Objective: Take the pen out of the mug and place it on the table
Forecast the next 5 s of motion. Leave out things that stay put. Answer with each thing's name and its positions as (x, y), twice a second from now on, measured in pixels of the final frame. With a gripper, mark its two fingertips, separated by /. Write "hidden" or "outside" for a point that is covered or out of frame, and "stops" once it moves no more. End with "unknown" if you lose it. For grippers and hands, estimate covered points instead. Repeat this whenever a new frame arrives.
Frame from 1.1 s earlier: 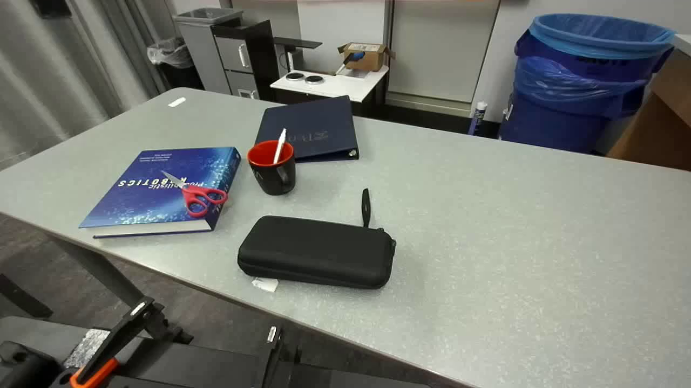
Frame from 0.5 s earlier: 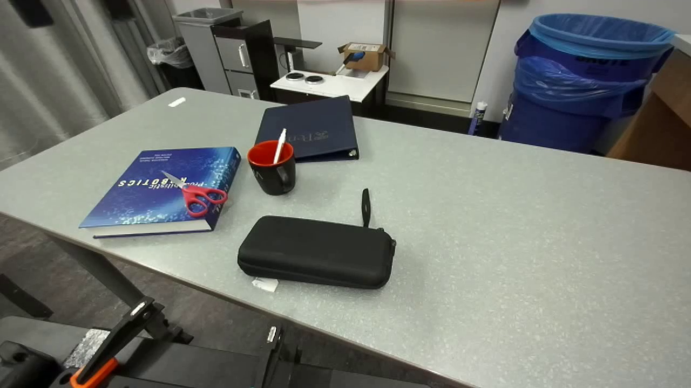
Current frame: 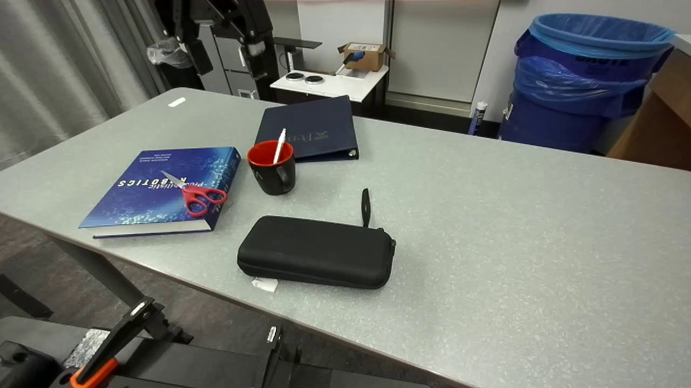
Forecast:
white pen: (276, 157) (276, 157) (276, 157) (276, 157) (276, 157) (276, 157) (280, 152) (283, 133) (308, 123) (340, 144) (354, 179)
gripper: (259, 73)/(209, 71) (263, 78)/(215, 75) (303, 110)/(266, 101) (308, 128)/(276, 119) (304, 130)/(273, 123) (297, 140)/(270, 135) (291, 139)/(284, 137) (286, 112)/(282, 111) (319, 77)/(315, 76) (355, 124)/(351, 123) (368, 153)/(365, 152)

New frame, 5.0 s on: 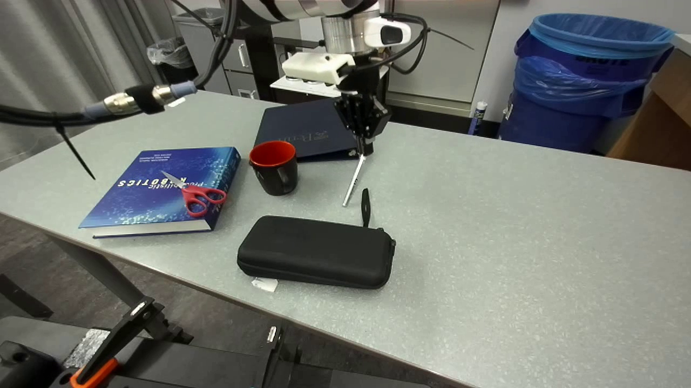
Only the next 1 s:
gripper: (368, 153)/(365, 152) (375, 151)/(362, 146) (381, 143)/(354, 132)

